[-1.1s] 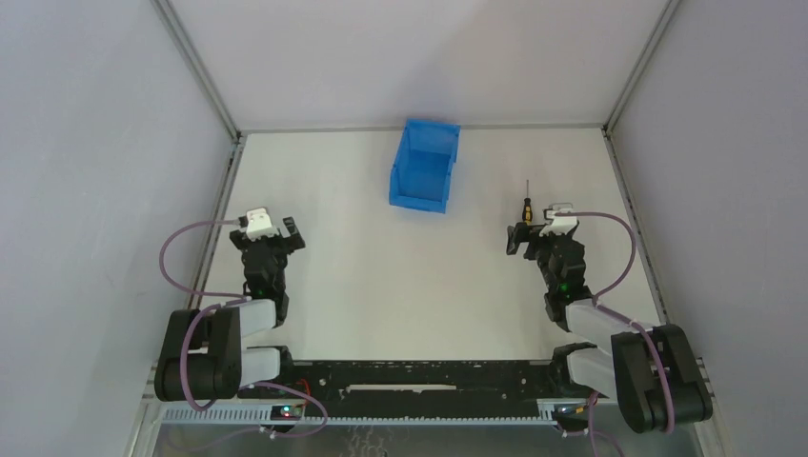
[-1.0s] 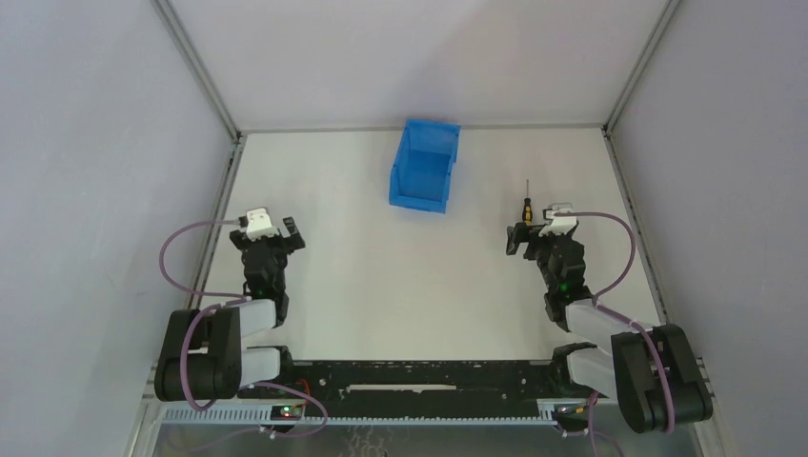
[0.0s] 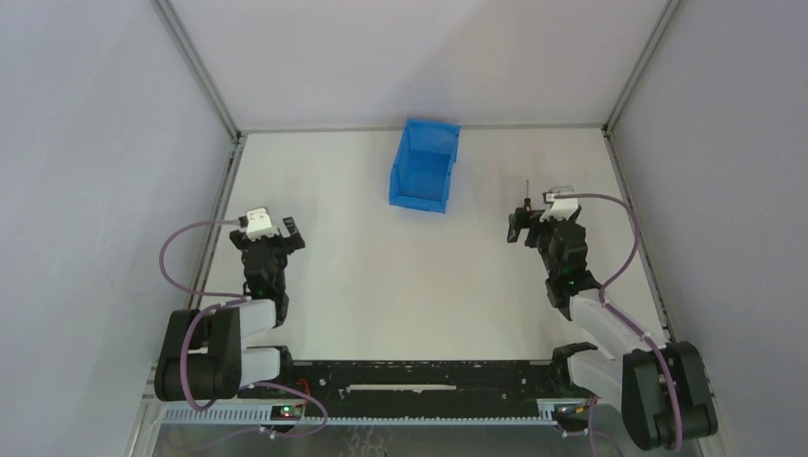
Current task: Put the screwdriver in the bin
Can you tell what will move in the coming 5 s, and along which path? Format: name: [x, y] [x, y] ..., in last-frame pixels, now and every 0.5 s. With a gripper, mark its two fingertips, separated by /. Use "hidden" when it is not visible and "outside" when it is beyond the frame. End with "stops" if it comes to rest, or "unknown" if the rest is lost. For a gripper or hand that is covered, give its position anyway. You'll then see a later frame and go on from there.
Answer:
black and yellow screwdriver: [528, 206] [528, 206] [528, 206] [528, 206] [528, 206] [528, 206] [528, 206] [527, 205] [527, 203] [532, 191] [547, 151]
right gripper: [511, 240]/[558, 240] [529, 203]/[585, 203] [548, 174]/[611, 174] [550, 162]/[615, 162] [539, 163]/[598, 163] [524, 177]/[574, 177] [513, 200]/[553, 200] [515, 213]/[541, 214] [522, 214]/[532, 214] [526, 204]/[538, 205] [540, 174]/[553, 175]

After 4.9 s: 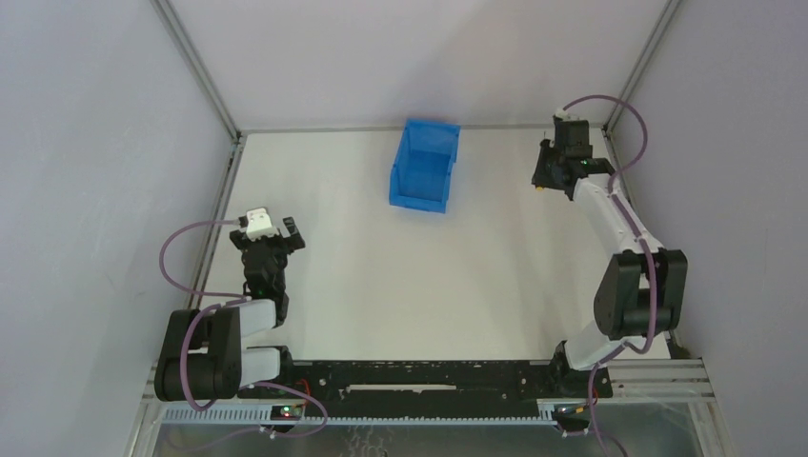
black and yellow screwdriver: [542, 164] [562, 114] [542, 117] [458, 113] [424, 111] hidden hidden [419, 186] stops
right gripper: [535, 183]/[548, 184] [552, 148]/[565, 149] [533, 153]/[547, 154] [454, 146]/[467, 147] [421, 151]/[433, 152] [418, 172]/[428, 173] [416, 186]/[426, 187] [413, 192]/[430, 192] [409, 176]/[442, 176] [410, 151]/[457, 151] [427, 142]/[483, 142]

